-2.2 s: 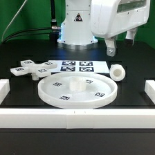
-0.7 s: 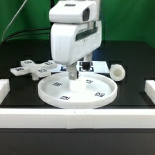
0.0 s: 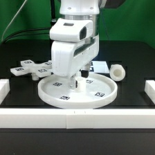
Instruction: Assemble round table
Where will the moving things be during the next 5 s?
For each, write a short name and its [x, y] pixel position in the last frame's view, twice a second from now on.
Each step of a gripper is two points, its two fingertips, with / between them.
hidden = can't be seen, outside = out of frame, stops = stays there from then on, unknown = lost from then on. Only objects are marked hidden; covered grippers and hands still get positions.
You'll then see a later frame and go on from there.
white round tabletop: [78, 90] [78, 90] [78, 89] [89, 93] [99, 95] [108, 97] [110, 97] stops
gripper: [74, 87]/[84, 78] [74, 87]/[81, 80] [74, 87]/[81, 81] [86, 92]/[91, 85] [106, 95]/[109, 88] [107, 96]/[112, 88] [106, 84]/[114, 75] [107, 66]/[121, 60] [106, 66]/[122, 61] [106, 67]/[130, 65] [105, 67]/[130, 66]

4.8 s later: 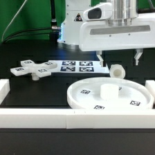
white cylindrical table leg: [117, 72] [117, 72] [117, 72] [117, 72] [117, 72] hidden hidden [115, 60] [116, 60] [117, 57] [119, 53]
gripper: [106, 67]/[132, 65] [105, 67]/[130, 66] [103, 66]/[127, 67] [102, 67]/[127, 68] [105, 69]/[128, 70] [105, 74]/[128, 75] [110, 76]/[124, 76] [108, 66]/[123, 66] [108, 65]/[124, 65] [109, 58]/[126, 57] [111, 55]/[129, 54]

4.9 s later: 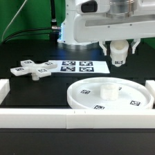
white cylindrical table leg: [119, 53] [118, 56] [117, 59] [116, 62] [113, 66] [112, 70] [112, 72] [113, 71] [115, 72] stops
gripper: [111, 54]/[128, 53] [116, 49]/[135, 47] [111, 56]/[129, 54] [108, 56]/[127, 55] [105, 60]/[123, 59] [105, 65]/[123, 63] [104, 66]/[122, 65] [98, 66]/[126, 64] [100, 54]/[129, 52] [101, 53]/[131, 51] [106, 51]/[135, 48]

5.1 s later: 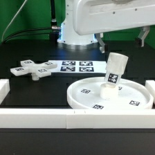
white cylindrical table leg: [116, 72] [116, 72] [116, 72] [116, 72] [113, 71] [113, 71] [112, 71] [112, 71] [113, 71] stops
gripper: [107, 51]/[136, 47] [105, 53]/[131, 50] [105, 55]/[131, 52] [105, 64]/[130, 60] [104, 66]/[123, 62] [106, 65]/[121, 63] [104, 64]/[122, 64] [105, 63]/[122, 65] [110, 63]/[121, 66] [113, 62]/[116, 66] [110, 61]/[119, 66]

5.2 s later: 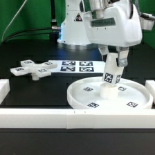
white cylindrical table leg: [114, 72] [114, 72] [114, 72] [114, 72] [114, 72] [114, 72] [114, 72] [112, 72] [111, 73] [110, 73] [108, 72]
gripper: [108, 62]/[121, 65] [103, 63]/[128, 64] [101, 64]/[130, 62] [102, 65]/[130, 61] [101, 67]/[125, 61] [103, 68]/[119, 62] [106, 67]/[116, 64] [104, 67]/[116, 63] [100, 67]/[118, 65] [103, 68]/[119, 67] [107, 68]/[119, 68]

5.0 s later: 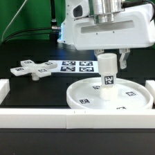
white round tabletop: [110, 98] [110, 98] [110, 98] [110, 98] [110, 98] [110, 98] [110, 98] [108, 98] [107, 98] [107, 98] [110, 98]
white cylindrical table leg: [108, 72] [112, 73] [112, 73] [112, 73] [112, 73] [112, 73] [112, 73] [110, 73] [109, 73] [108, 73] [110, 73]
gripper: [107, 68]/[119, 68] [100, 66]/[125, 65] [95, 66]/[124, 64] [102, 66]/[128, 62] [104, 68]/[124, 62] [111, 72]/[119, 64] [109, 73]/[114, 65] [109, 73]/[112, 67] [106, 72]/[112, 67] [100, 72]/[113, 68] [101, 71]/[119, 69]

